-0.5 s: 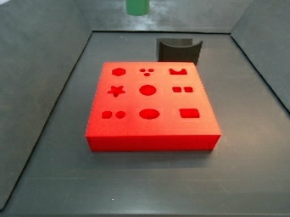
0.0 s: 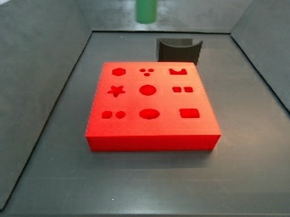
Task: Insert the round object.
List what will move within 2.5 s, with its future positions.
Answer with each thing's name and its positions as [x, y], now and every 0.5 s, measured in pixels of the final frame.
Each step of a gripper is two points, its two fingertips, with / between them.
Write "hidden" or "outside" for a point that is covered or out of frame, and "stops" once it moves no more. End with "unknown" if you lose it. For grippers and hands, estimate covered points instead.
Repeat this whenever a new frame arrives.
green cylinder: [146, 11] [151, 25] [156, 40] [161, 54] [156, 61] [151, 68]
robot gripper: outside outside outside [150, 51]/[174, 50] [145, 58]/[168, 58] [141, 66]/[162, 67]

